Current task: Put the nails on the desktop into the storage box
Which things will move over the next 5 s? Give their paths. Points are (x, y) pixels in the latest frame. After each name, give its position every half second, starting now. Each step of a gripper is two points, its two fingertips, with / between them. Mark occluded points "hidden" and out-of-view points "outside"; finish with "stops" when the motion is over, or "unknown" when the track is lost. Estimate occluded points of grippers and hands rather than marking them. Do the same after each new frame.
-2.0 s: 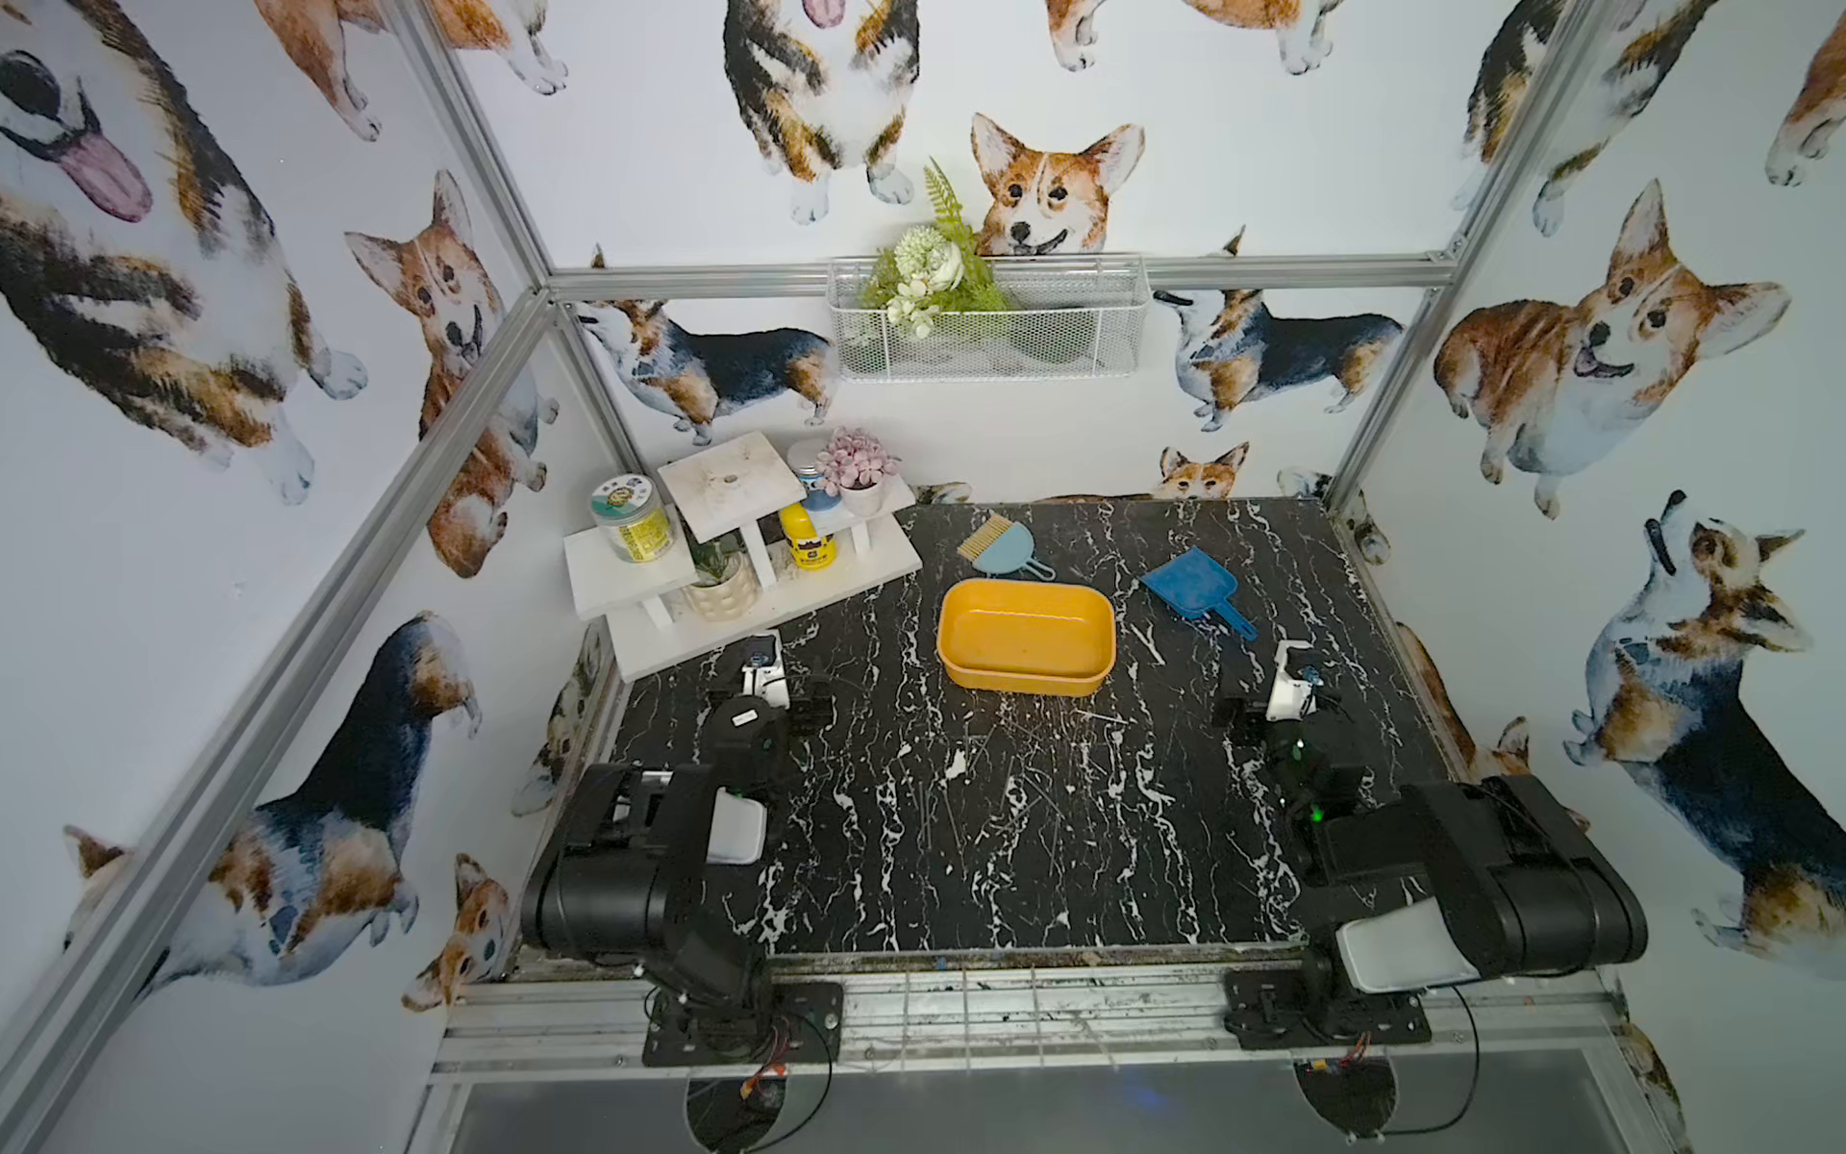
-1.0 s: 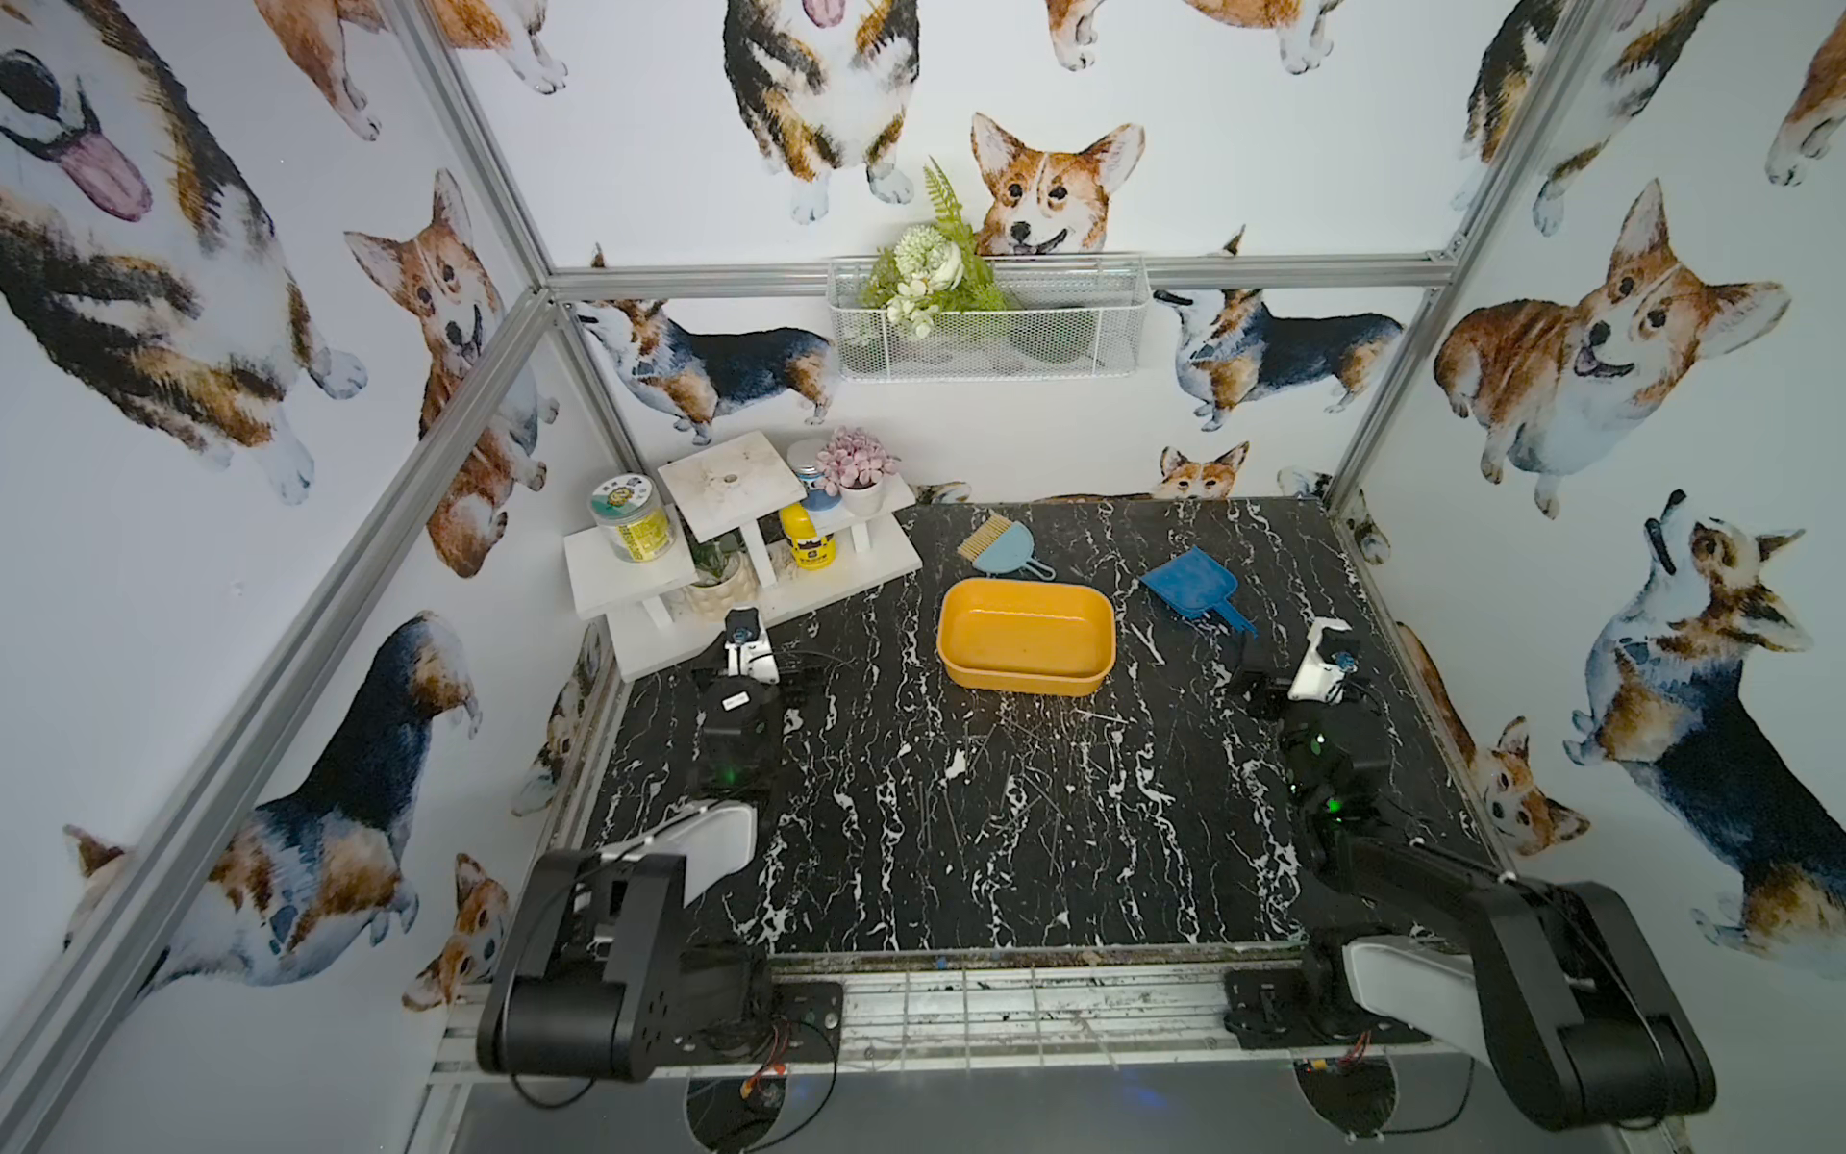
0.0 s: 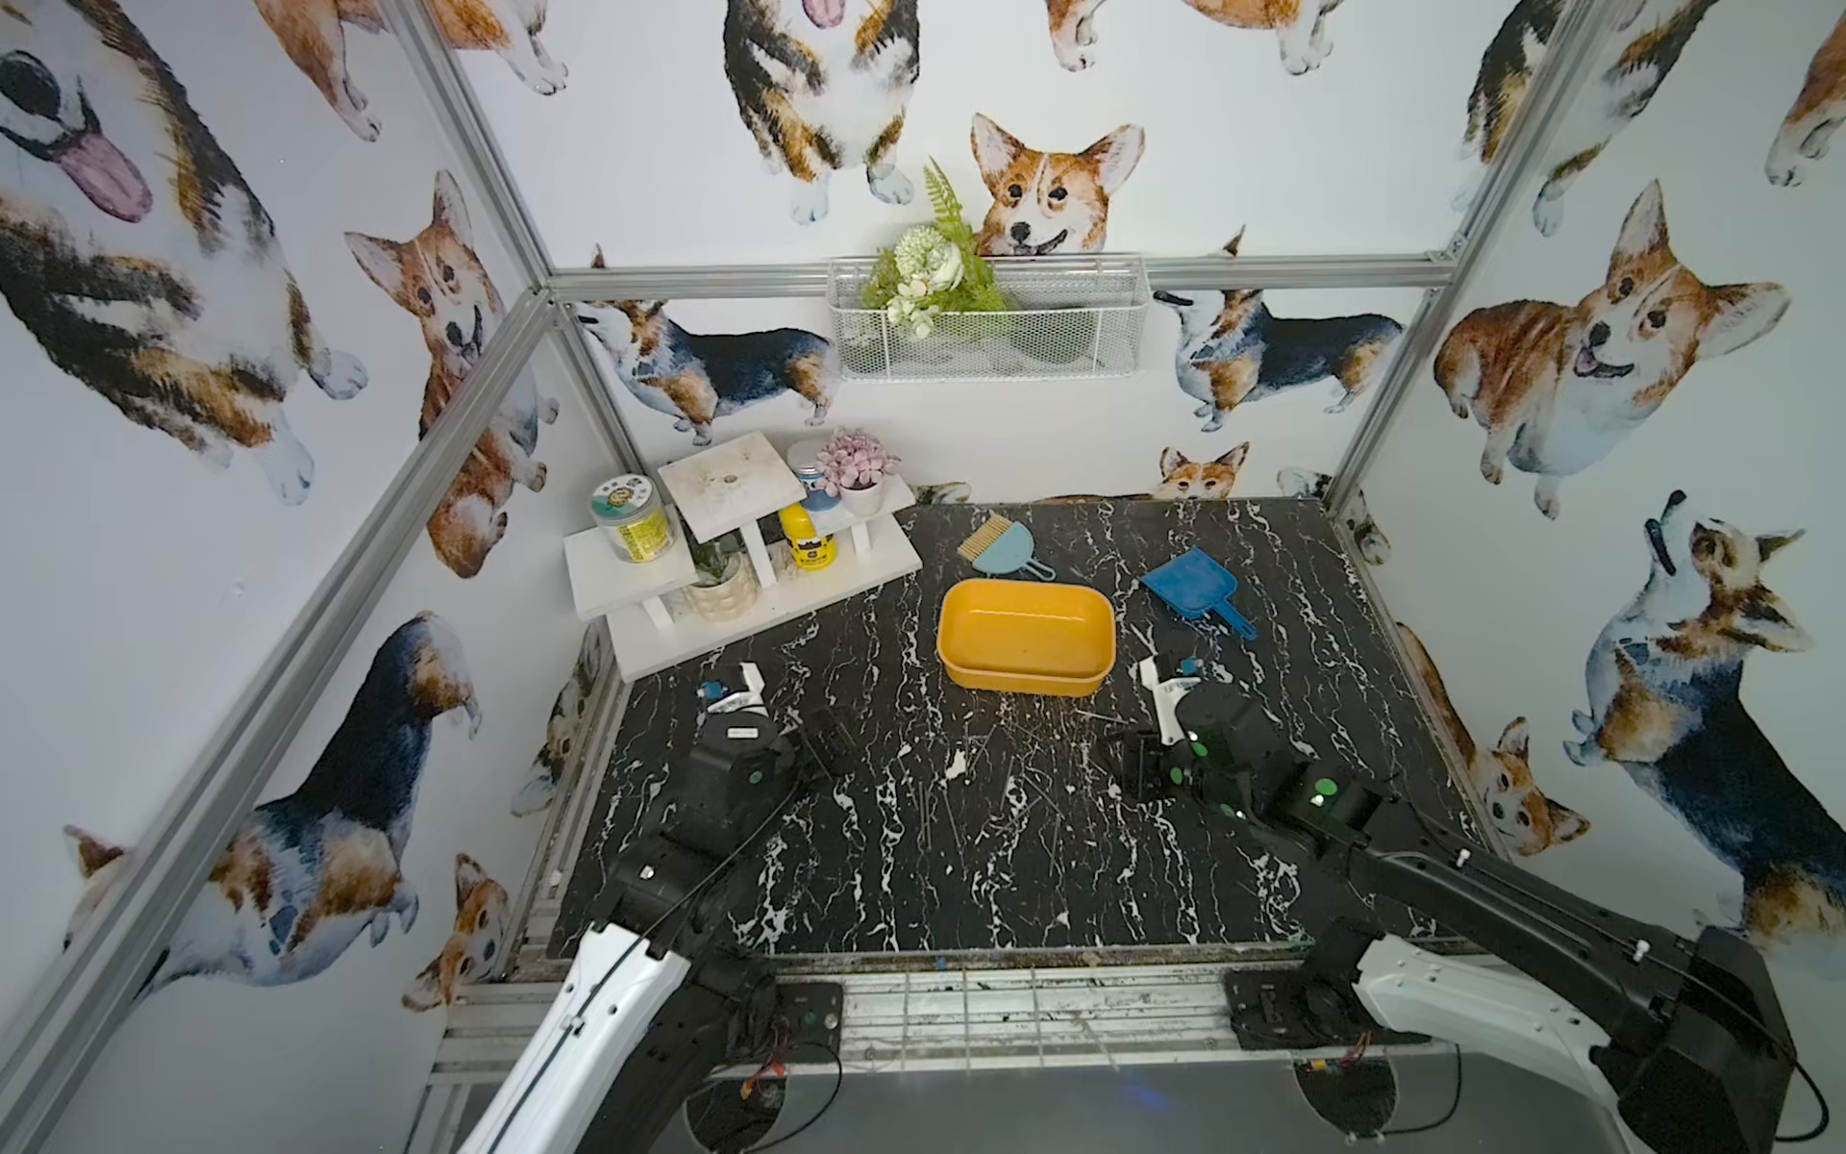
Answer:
left gripper: (822, 718)/(839, 736) (883, 759)/(897, 773) (891, 759)/(906, 773) (897, 759)/(912, 773) (902, 759)/(917, 773) (891, 756)/(906, 770) (888, 754)/(902, 768) (884, 751)/(898, 766) (892, 755)/(906, 769) (912, 753)/(926, 768) (936, 743)/(947, 758)
right gripper: (1111, 756)/(1122, 739) (1064, 802)/(1073, 785) (1064, 822)/(1073, 805) (1056, 825)/(1067, 811) (1050, 828)/(1064, 814) (1050, 828)/(1064, 816) (1052, 826)/(1062, 818) (1053, 825)/(1060, 819) (1057, 825)/(1063, 819) (1065, 783)/(1072, 777) (1057, 667)/(1066, 663)

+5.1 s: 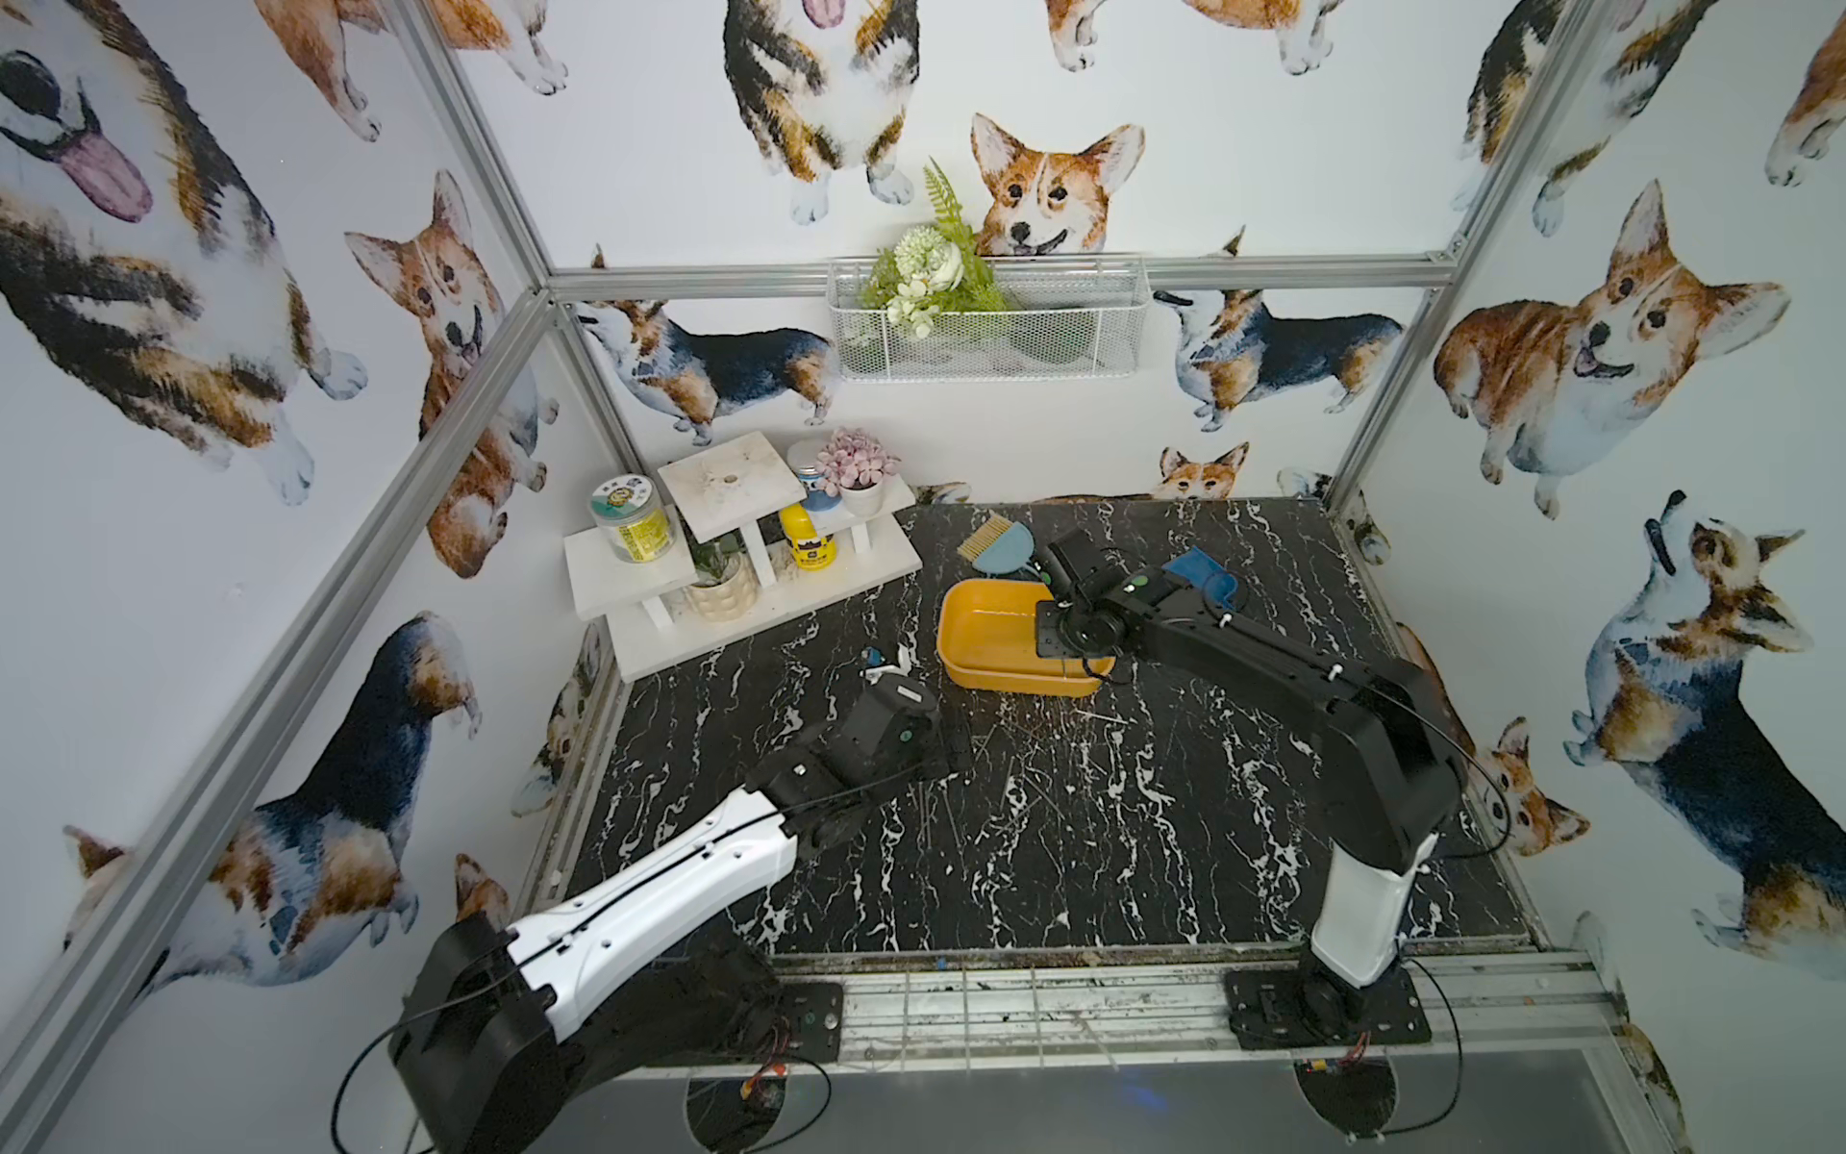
left gripper: (940, 741)/(952, 756) (929, 748)/(941, 763) (924, 752)/(936, 765) (918, 750)/(934, 761) (912, 747)/(932, 756) (897, 749)/(917, 756) (886, 751)/(906, 757) stops
right gripper: (1056, 643)/(1064, 640) (1048, 638)/(1061, 635) (1043, 656)/(1061, 651) (1046, 702)/(1060, 692) (1050, 747)/(1058, 733) (1029, 790)/(1038, 776) (1012, 825)/(1021, 811) stops

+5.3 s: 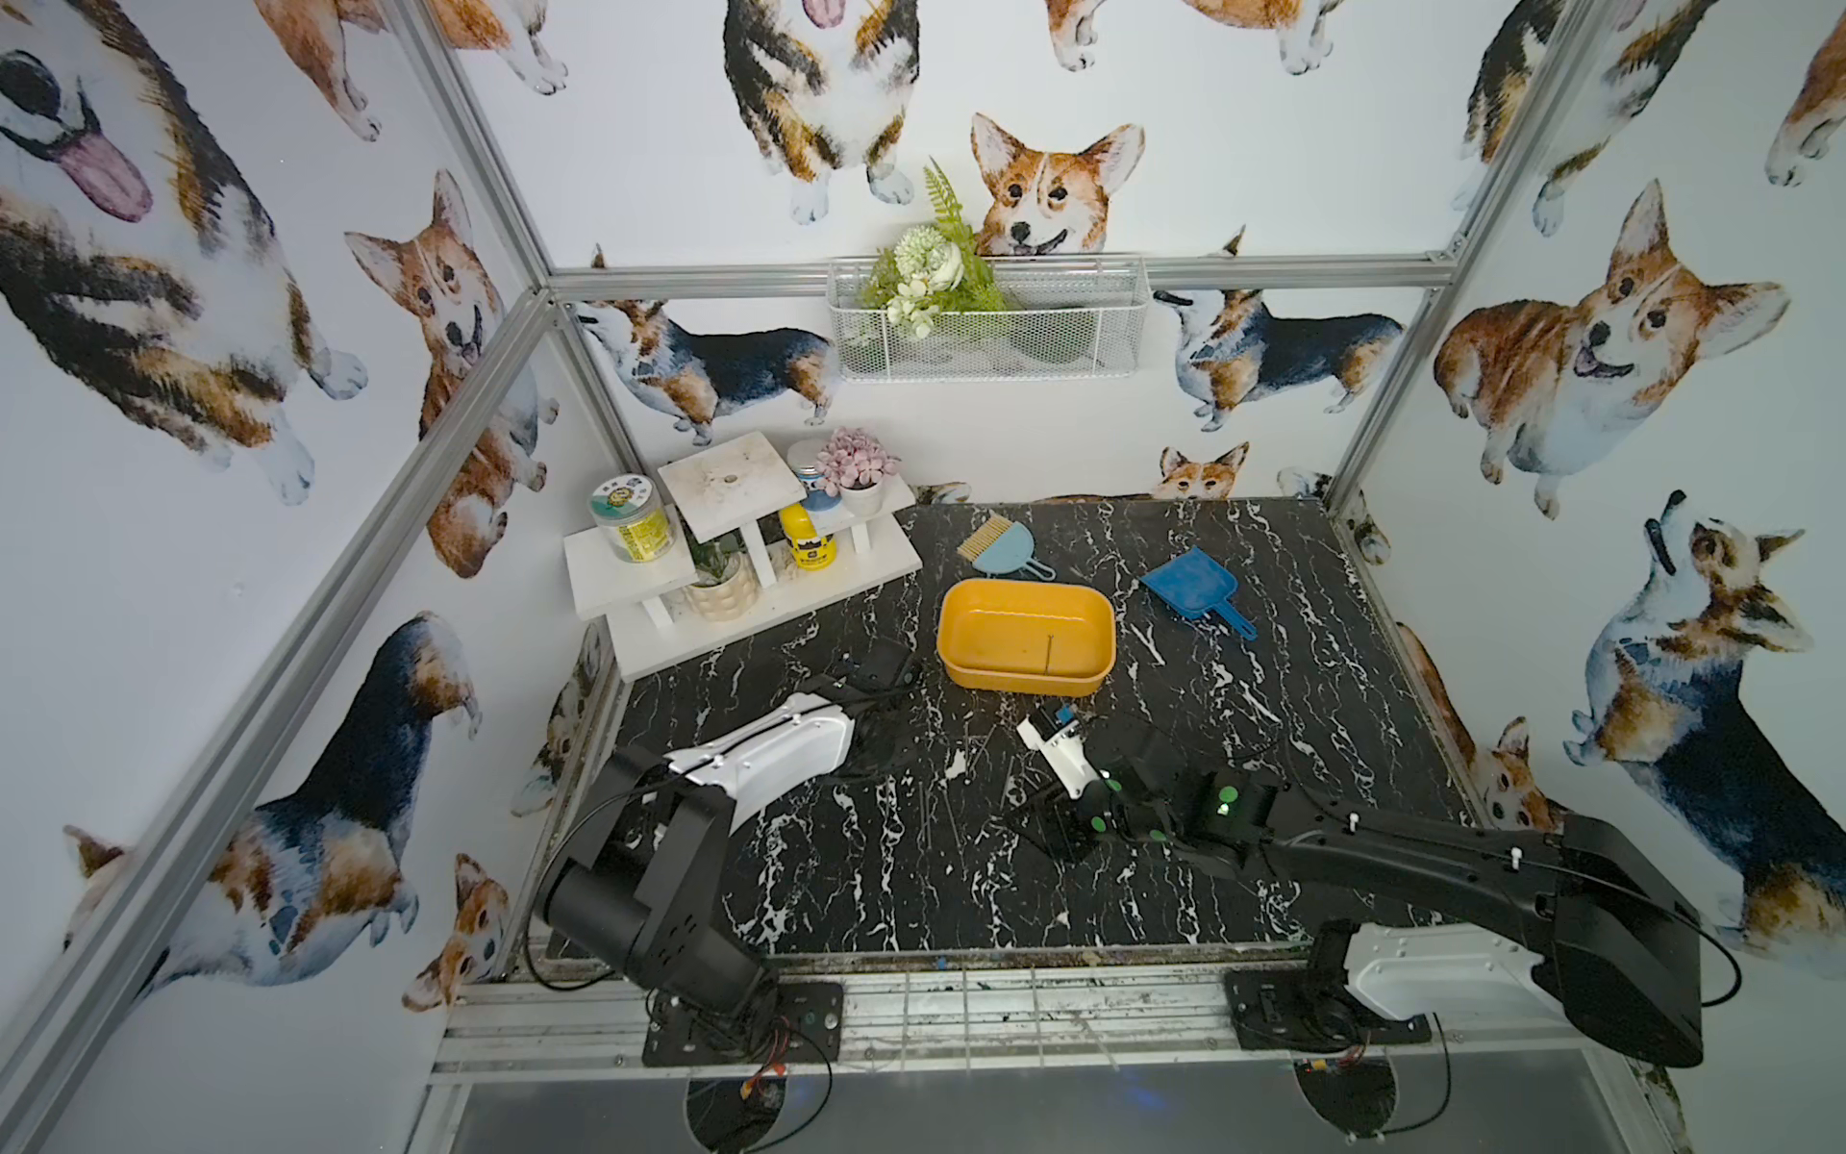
left gripper: (874, 747)/(891, 753) (879, 752)/(896, 758) (889, 758)/(897, 761) (890, 756)/(896, 759) (896, 742)/(902, 745) (936, 688)/(943, 691) (976, 633)/(984, 636) (999, 605)/(1007, 608) (999, 605)/(1017, 608) (929, 677)/(949, 683) (891, 741)/(912, 747)
right gripper: (1018, 825)/(1027, 811) (1016, 825)/(1025, 811) (1015, 825)/(1024, 811) (1018, 825)/(1027, 811) (1025, 822)/(1034, 807) (1045, 804)/(1054, 789) (1065, 786)/(1074, 772) (1079, 779)/(1088, 765) (1082, 772)/(1090, 758) (1079, 768)/(1088, 754) (1076, 785)/(1085, 770)

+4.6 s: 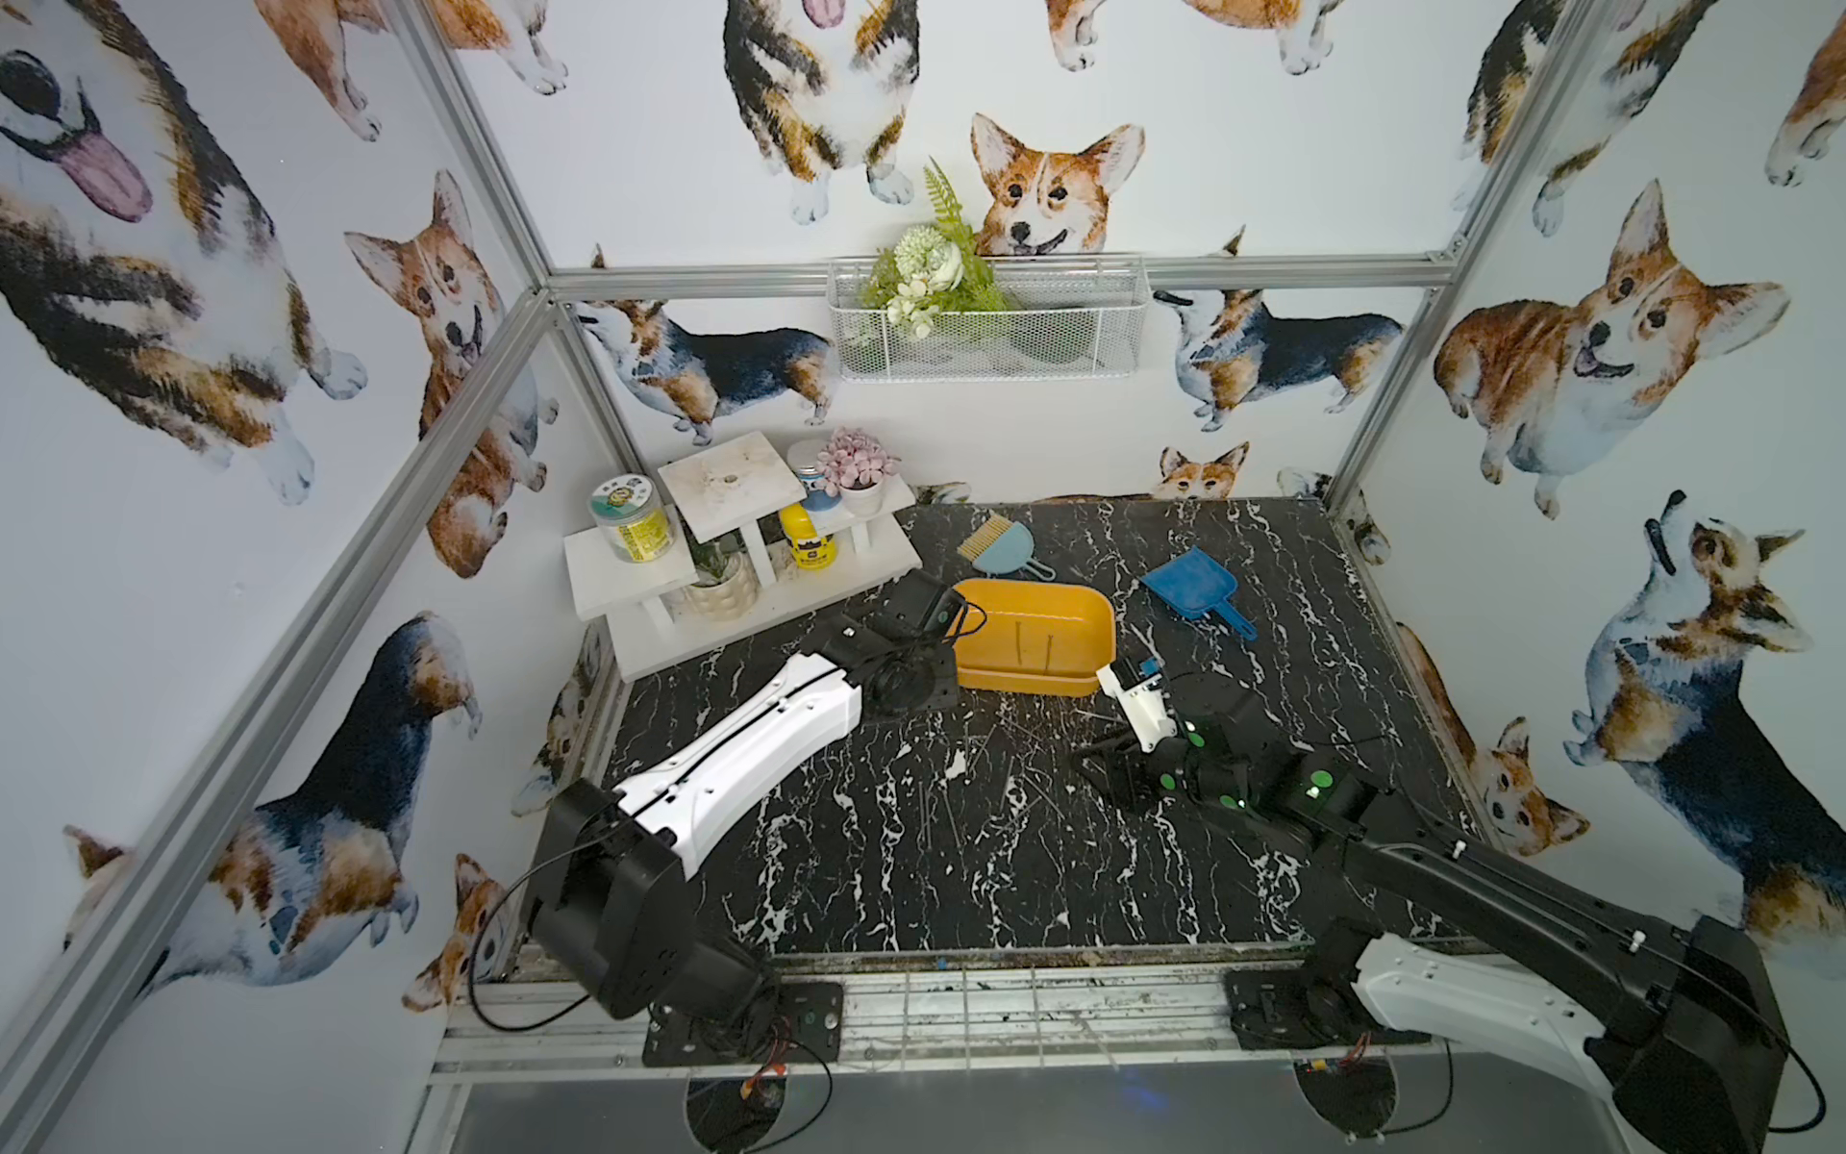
thin metal nail: (926, 776) (926, 776) hidden hidden hidden hidden hidden hidden (979, 634) (996, 626) (1012, 649)
left gripper: (912, 695)/(932, 701) (895, 746)/(916, 752) (912, 765)/(932, 771) (916, 769)/(934, 775) (922, 772)/(930, 776) (923, 773)/(929, 776) (924, 765)/(929, 768) (935, 713)/(941, 716) (979, 619)/(988, 622) (992, 603)/(1003, 606) (983, 605)/(1003, 611)
right gripper: (1079, 767)/(1087, 753) (1074, 786)/(1083, 772) (1068, 794)/(1076, 780) (1069, 798)/(1078, 783) (1070, 799)/(1079, 785) (1071, 798)/(1080, 784) (1073, 796)/(1082, 781) (1075, 785)/(1083, 770) (1082, 743)/(1091, 729) (1094, 733)/(1102, 718) (1096, 733)/(1105, 718)

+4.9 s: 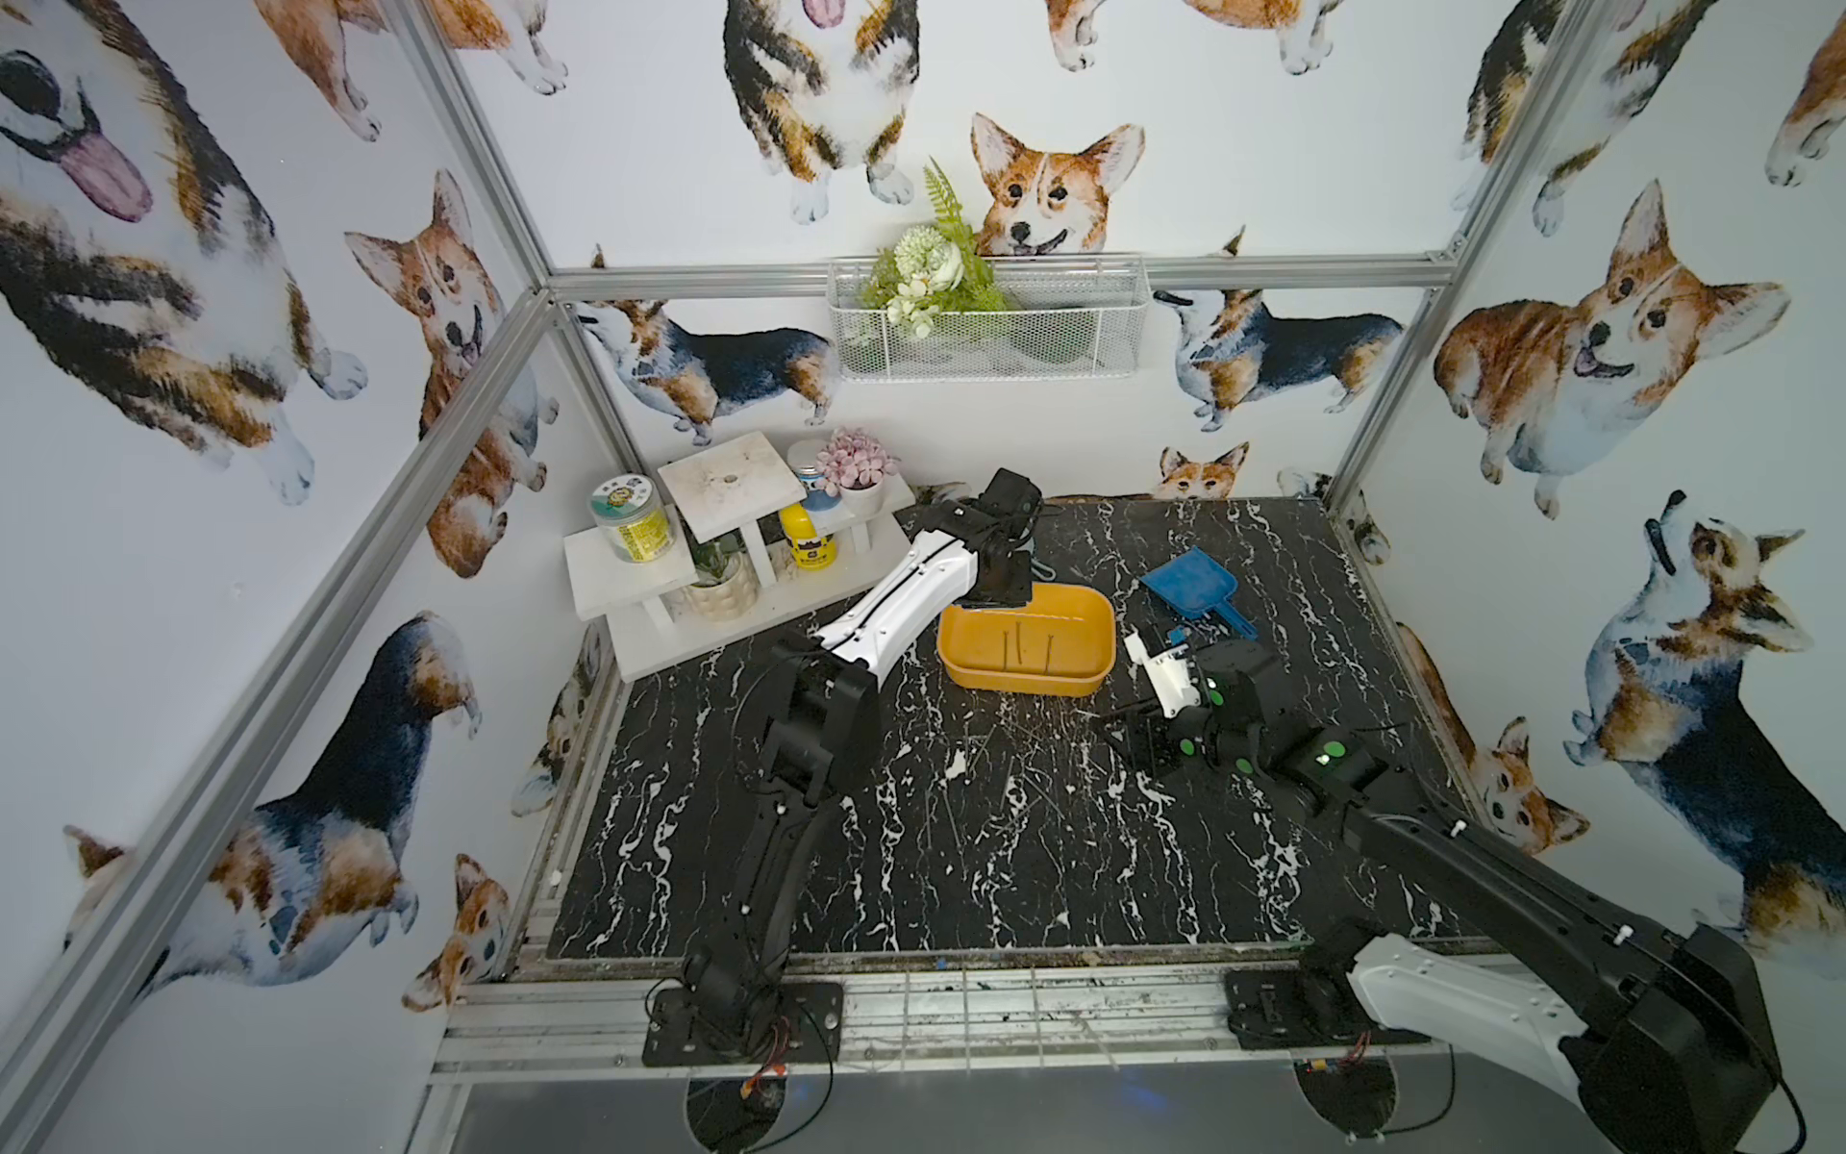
left gripper: (989, 603)/(1010, 609) (958, 615)/(978, 620) (895, 706)/(915, 714) (877, 759)/(897, 767) (906, 788)/(926, 796) (917, 808)/(935, 819) (918, 824)/(935, 836) stops
right gripper: (1096, 733)/(1105, 718) (1096, 733)/(1105, 718) (1089, 740)/(1098, 726) (1064, 773)/(1073, 759) (1058, 785)/(1067, 770) stops

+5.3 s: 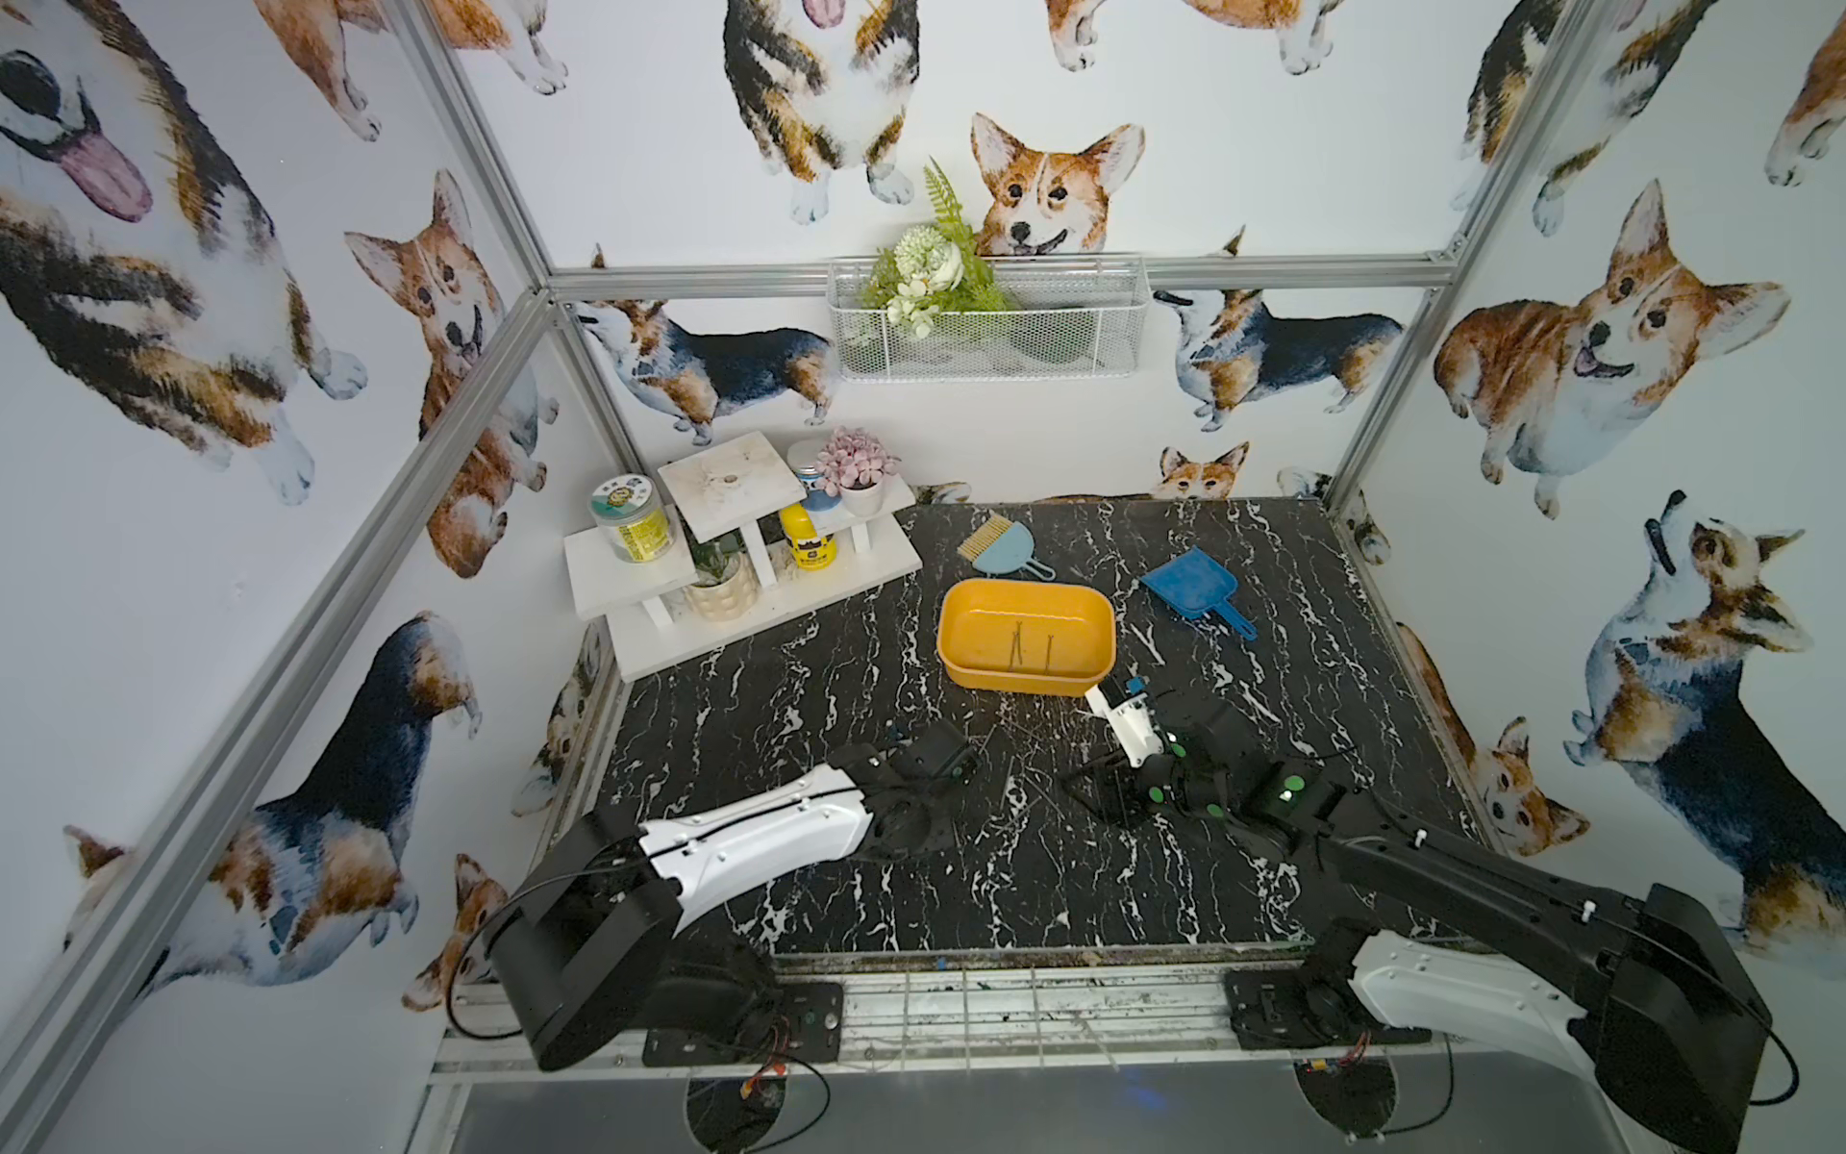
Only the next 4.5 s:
left gripper: (920, 819)/(926, 825) (940, 724)/(946, 730) (984, 639)/(992, 642) (993, 621)/(1006, 625) (942, 666)/(962, 673) (932, 759)/(950, 769) (943, 814)/(960, 825) (940, 831)/(957, 843) (934, 842)/(952, 854) (949, 835)/(965, 847)
right gripper: (1067, 790)/(1076, 776) (1067, 782)/(1076, 767) (1085, 752)/(1094, 738) (1087, 749)/(1096, 735) (1074, 763)/(1082, 748) (1061, 785)/(1070, 771) (1065, 797)/(1074, 782) stops

